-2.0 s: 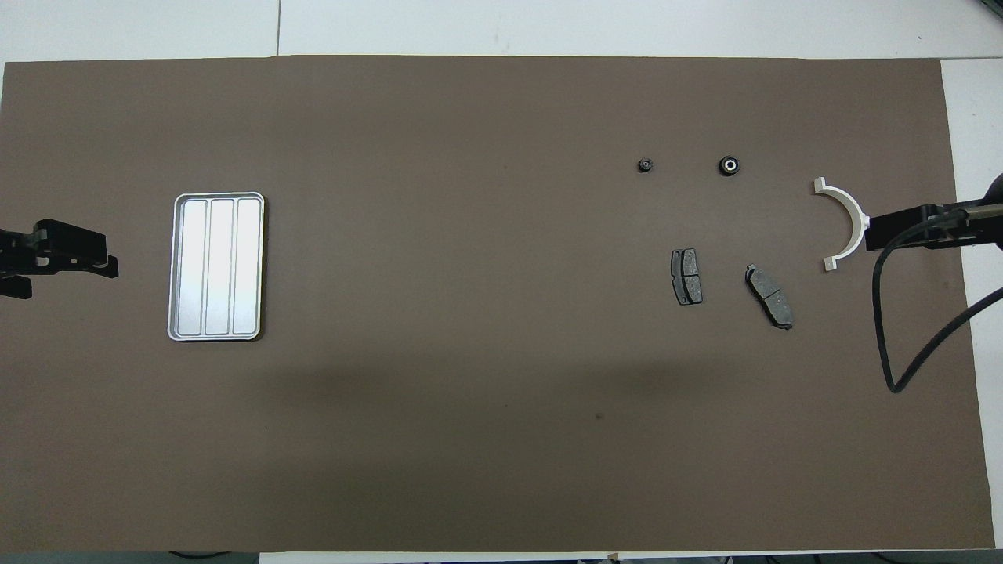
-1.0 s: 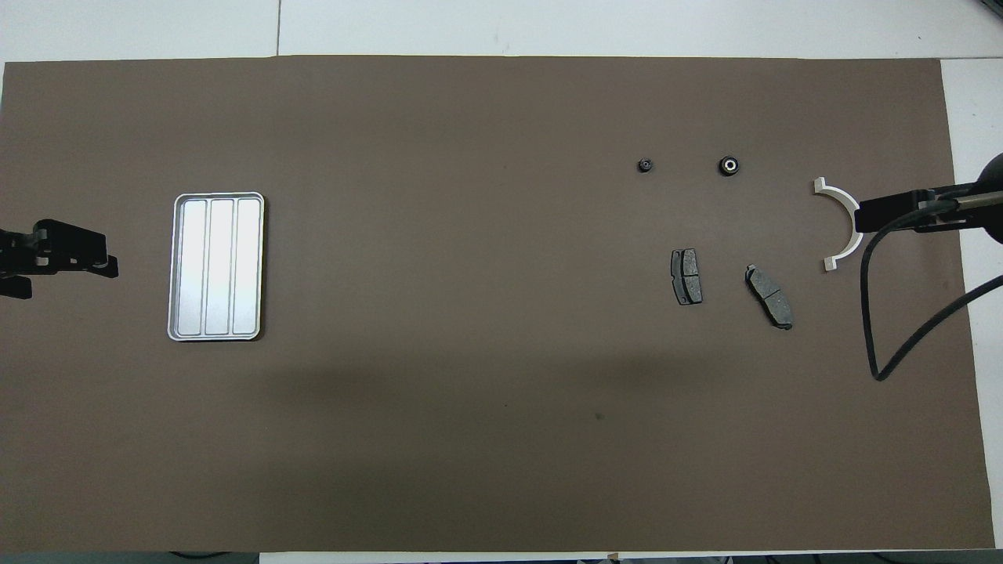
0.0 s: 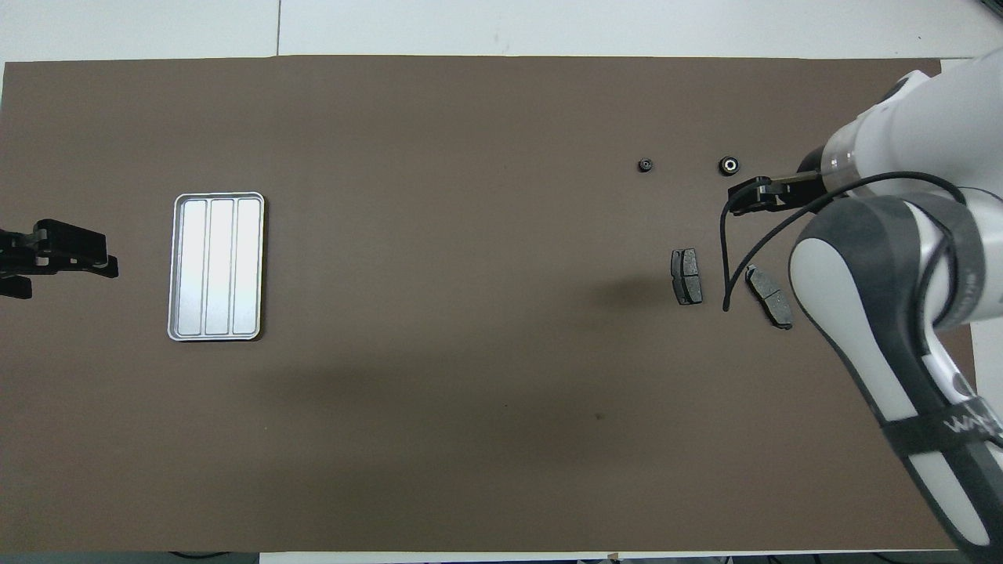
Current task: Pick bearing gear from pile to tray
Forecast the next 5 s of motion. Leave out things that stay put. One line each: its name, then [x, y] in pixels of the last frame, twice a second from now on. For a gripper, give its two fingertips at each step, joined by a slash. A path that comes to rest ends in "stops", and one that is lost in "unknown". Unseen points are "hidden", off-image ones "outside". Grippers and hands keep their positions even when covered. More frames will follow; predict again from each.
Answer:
robot's right gripper: [808, 203]/[738, 207] [717, 194]/[659, 195] [686, 178]/[633, 178] [672, 169]/[625, 170] [669, 166]/[621, 166] [661, 164]/[625, 163] [650, 162]/[634, 161] [649, 162]/[636, 162] [648, 172]/[632, 171] [515, 236]/[498, 230] [439, 265]/[423, 258]

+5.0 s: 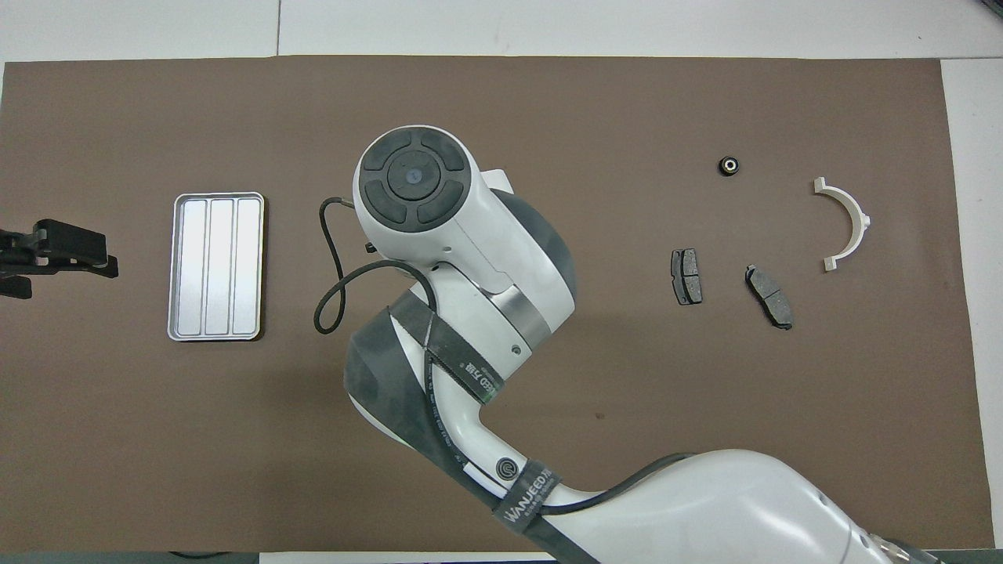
robot's left gripper: [108, 266]/[26, 287] [108, 266]/[26, 287] [108, 266]/[26, 287] [108, 266]/[26, 287] [108, 266]/[26, 287] [108, 266]/[26, 287] [110, 267]/[28, 286] [251, 249]/[175, 262] [393, 249]/[332, 260] [438, 236]/[383, 249] [442, 247]/[395, 261]
robot's right gripper: [439, 265]/[424, 257] [434, 265]/[422, 258] [433, 265]/[421, 259] [453, 273]/[418, 256] [530, 212]/[473, 191] [678, 142]/[611, 144] [774, 125]/[714, 138] [770, 143]/[715, 154] [754, 150]/[702, 160] [752, 162]/[701, 171] [752, 164]/[703, 172]

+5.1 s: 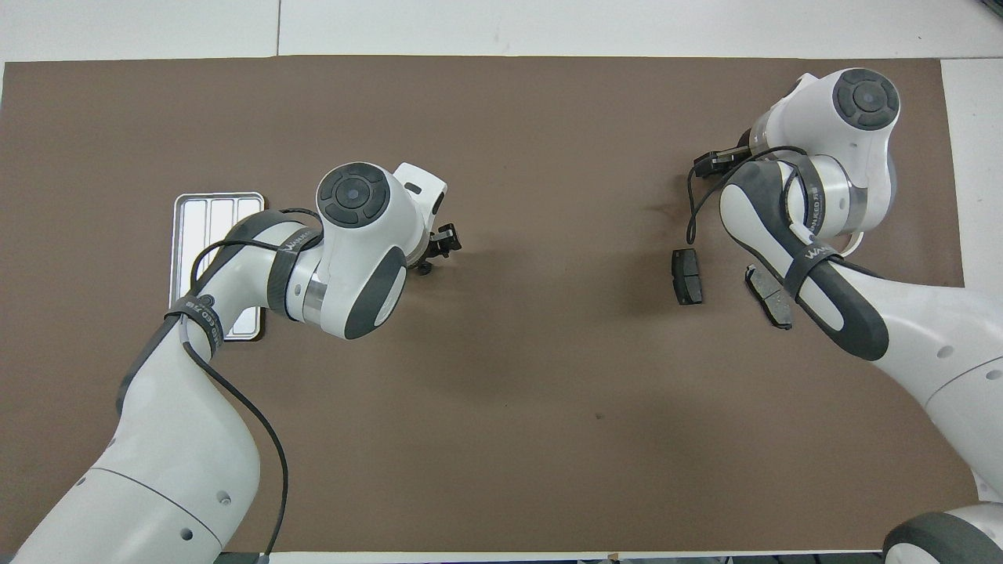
small black bearing gear: [425, 268] hidden hidden hidden hidden hidden hidden hidden hidden [215, 298] [215, 298]
robot's left gripper: [442, 248]/[396, 263] [446, 256]/[409, 268] [446, 261]/[411, 273] [430, 263]/[417, 267] [417, 261]/[404, 265] [305, 242]/[290, 245] [236, 266]/[221, 267] [214, 282]/[200, 282] [211, 292]/[197, 292] [217, 293]/[204, 293] [221, 295]/[206, 295]
robot's right gripper: [750, 164]/[704, 171] [738, 164]/[718, 166] [738, 164]/[718, 167] [765, 163]/[742, 167] [795, 188]/[765, 193] [778, 217]/[745, 220] [685, 255]/[652, 251] [563, 292]/[533, 285] [491, 290]/[467, 282] [463, 286]/[442, 279] [456, 286]/[437, 280]

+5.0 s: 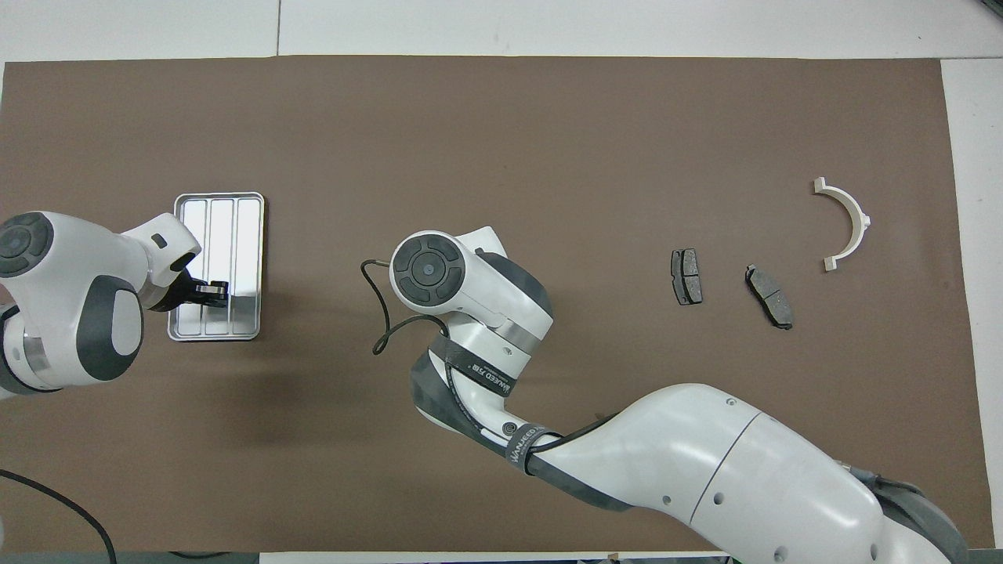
larger black bearing gear: hidden hidden hidden [445, 284] [445, 284] [445, 284] [445, 284] [445, 284] [397, 261] [242, 229] [213, 240]
robot's left gripper: [221, 295]/[206, 295] [244, 269]/[190, 271] [338, 230]/[282, 245] [395, 224]/[344, 245] [462, 250]/[414, 269] [457, 263]/[417, 279] [462, 268]/[426, 282] [452, 271]/[433, 279] [416, 256]/[397, 263] [243, 217]/[222, 219] [223, 229]/[203, 230]
robot's right gripper: [457, 286]/[437, 280] [458, 284]/[436, 277] [479, 272]/[428, 253] [538, 210]/[482, 189] [592, 195]/[529, 180] [720, 168]/[650, 167] [865, 178]/[785, 191] [950, 243]/[857, 253] [970, 258]/[877, 266] [958, 257]/[867, 265] [957, 256]/[867, 264]

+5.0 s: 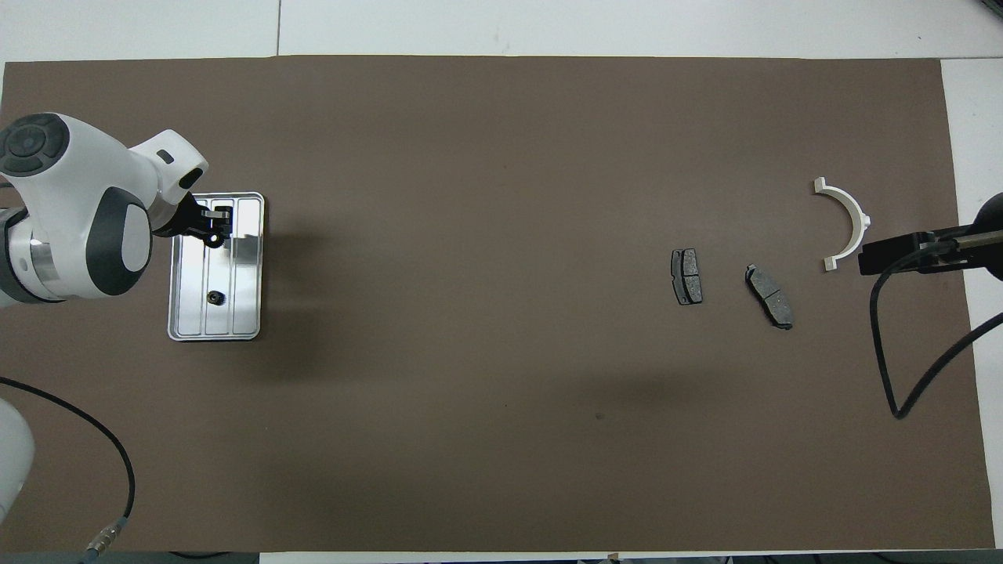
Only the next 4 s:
robot's left gripper: [223, 229]/[203, 230] [224, 243]/[205, 243] [226, 241]/[206, 243] [225, 230]/[180, 233] [145, 250]/[74, 256] [90, 257]/[11, 267] [87, 249]/[8, 258] [92, 252]/[12, 260] [109, 257]/[27, 260]

